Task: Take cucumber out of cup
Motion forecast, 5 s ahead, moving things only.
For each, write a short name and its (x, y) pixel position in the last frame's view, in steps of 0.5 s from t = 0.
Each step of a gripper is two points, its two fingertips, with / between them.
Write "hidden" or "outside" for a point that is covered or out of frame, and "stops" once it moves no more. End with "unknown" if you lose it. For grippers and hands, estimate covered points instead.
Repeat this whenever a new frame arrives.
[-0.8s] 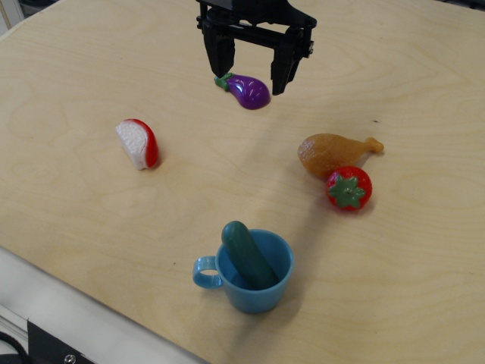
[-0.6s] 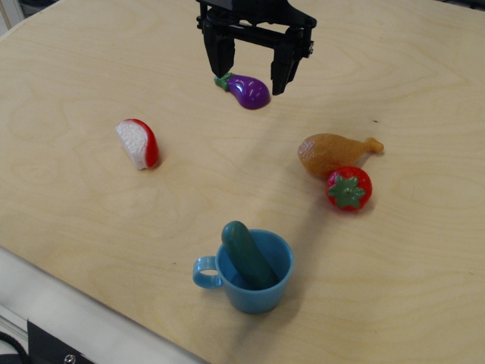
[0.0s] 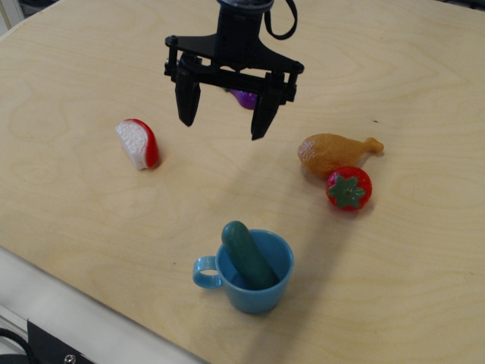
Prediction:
green toy cucumber: (249, 257) (249, 257) (249, 257) (249, 257) (249, 258) (245, 257) (235, 214) (224, 160) (195, 139) (156, 162) (138, 196)
black robot gripper: (188, 127)/(255, 140) (187, 199)/(261, 197) (198, 228)/(269, 220) (209, 258)/(277, 243) (220, 265)/(267, 254) (221, 263)/(257, 253) (211, 217)/(246, 207) (199, 161)/(234, 149) (173, 140)/(205, 128) (136, 163)/(164, 152) (117, 199)/(144, 188)

